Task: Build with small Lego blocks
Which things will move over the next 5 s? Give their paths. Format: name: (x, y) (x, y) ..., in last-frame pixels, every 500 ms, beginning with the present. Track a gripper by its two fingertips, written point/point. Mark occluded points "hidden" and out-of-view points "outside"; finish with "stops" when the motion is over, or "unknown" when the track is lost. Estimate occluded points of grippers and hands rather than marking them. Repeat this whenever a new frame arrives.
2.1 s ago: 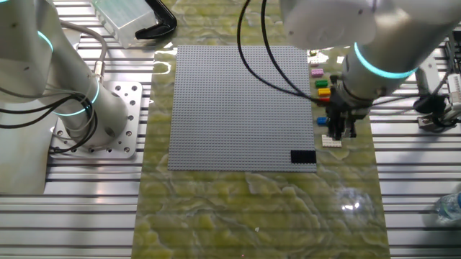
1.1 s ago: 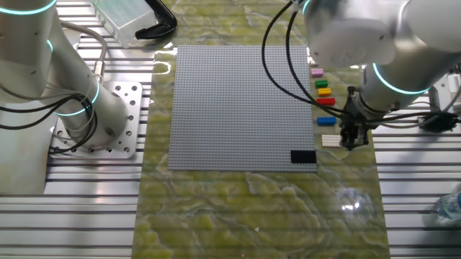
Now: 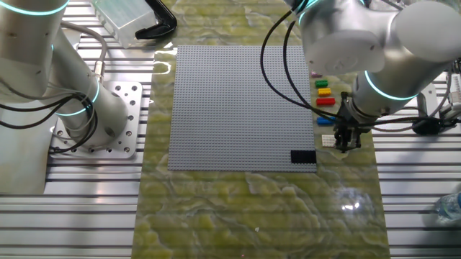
white Lego plate: (331, 141) (331, 141) (331, 141) (331, 141) (331, 141) (331, 140) (331, 139) (328, 138) (311, 140) stops
gripper: (335, 132)/(336, 145) (333, 136)/(333, 143) (332, 133)/(333, 147) (332, 134)/(332, 147) (332, 134)/(332, 147) (332, 136)/(332, 146) (333, 135)/(333, 144) (327, 134)/(328, 144) (312, 135)/(313, 145) stops

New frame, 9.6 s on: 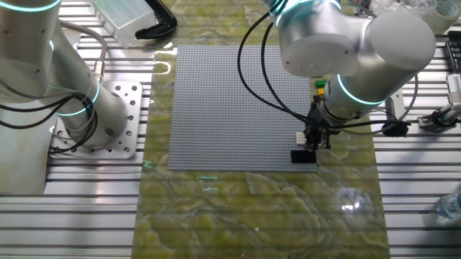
gripper: (306, 134)/(306, 144) (306, 134)/(306, 144) (306, 134)/(306, 144) (306, 134)/(306, 144) (306, 134)/(306, 144) (306, 134)/(306, 144) (306, 134)/(306, 144) (306, 134)/(306, 144) (308, 125)/(308, 134) (312, 119)/(312, 119) (310, 121)/(310, 121)

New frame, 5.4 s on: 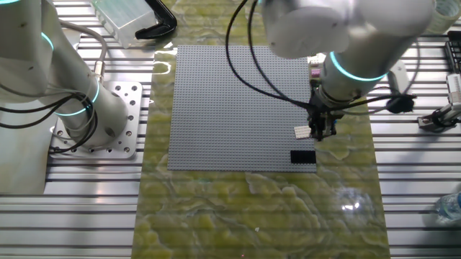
gripper: (311, 123)/(312, 131) (311, 119)/(313, 132) (305, 121)/(307, 135) stops

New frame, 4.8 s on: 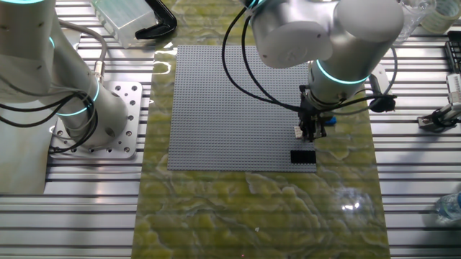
white Lego plate: (304, 132) (304, 133) (302, 145) (307, 151) (308, 154) stops
gripper: (302, 127)/(304, 136) (302, 128)/(304, 138) (300, 139)/(301, 149) (306, 146)/(307, 156) (306, 149)/(307, 159) stops

